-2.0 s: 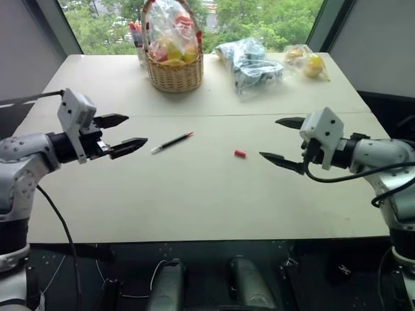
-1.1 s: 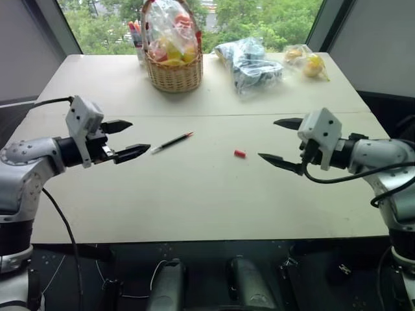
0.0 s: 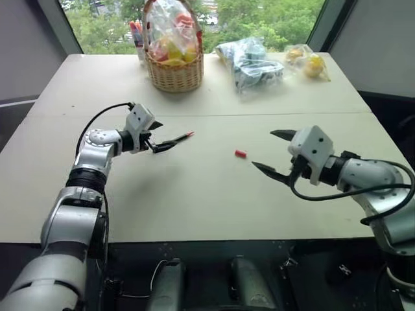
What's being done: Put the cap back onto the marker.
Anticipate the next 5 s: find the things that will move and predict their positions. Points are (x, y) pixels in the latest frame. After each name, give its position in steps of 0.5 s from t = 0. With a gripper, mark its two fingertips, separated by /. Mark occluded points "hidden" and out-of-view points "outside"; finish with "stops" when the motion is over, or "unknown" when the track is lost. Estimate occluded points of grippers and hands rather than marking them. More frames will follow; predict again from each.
black marker with red tip: (172, 143) (172, 143) (172, 142) (171, 142) (172, 145) (173, 148) (169, 150) (165, 149) (172, 159) (180, 169) (184, 171)
red marker cap: (241, 154) (241, 154) (241, 154) (241, 154) (241, 154) (241, 154) (241, 154) (241, 154) (238, 154) (237, 158) (233, 162)
left gripper: (163, 124)/(178, 143) (166, 134)/(179, 150) (167, 137)/(177, 148) (169, 141)/(172, 145) (169, 145)/(172, 148) (169, 148)/(172, 152) (166, 150)/(169, 154) (162, 149)/(165, 154) (169, 158)/(172, 163) (177, 168)/(179, 173) (182, 169)/(183, 174)
right gripper: (270, 132)/(252, 162) (275, 131)/(255, 160) (277, 131)/(256, 159) (273, 131)/(253, 159) (262, 134)/(245, 159) (250, 137)/(237, 159) (244, 141)/(233, 160) (242, 145)/(232, 163) (237, 152)/(233, 159) (235, 156)/(233, 161) (231, 159)/(229, 165)

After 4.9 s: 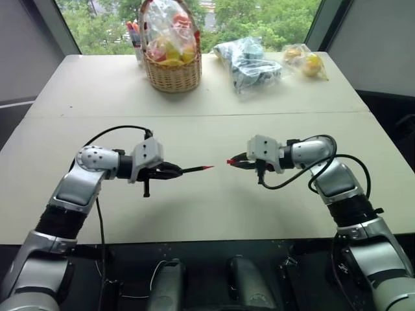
red marker cap: (233, 162) (232, 164) (230, 166) (228, 167) (225, 168) (222, 169) (218, 170) (215, 170) stops
right gripper: (231, 159)/(230, 165) (229, 161)/(228, 167) (228, 163)/(227, 169) (226, 164)/(225, 170) (223, 165)/(222, 171) (219, 166)/(219, 172) (217, 166)/(216, 173) (215, 167)/(214, 174) (214, 168)/(213, 174) (213, 168)/(213, 174) (212, 159)/(213, 178)

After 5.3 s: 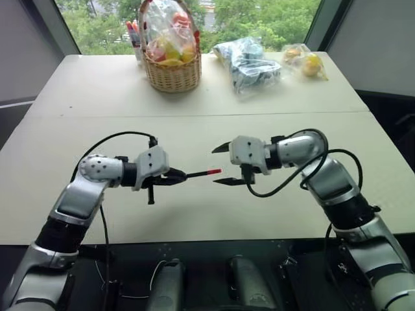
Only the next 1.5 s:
black marker with red tip: (189, 176) (152, 159) (133, 164) (130, 163)
red marker cap: (215, 172) (166, 145) (139, 150) (136, 150)
left gripper: (186, 174)/(187, 179) (148, 161)/(152, 164) (125, 168)/(139, 170) (115, 167)/(143, 168)
right gripper: (211, 152)/(213, 181) (228, 142)/(223, 170) (232, 138)/(226, 166) (233, 139)/(226, 167)

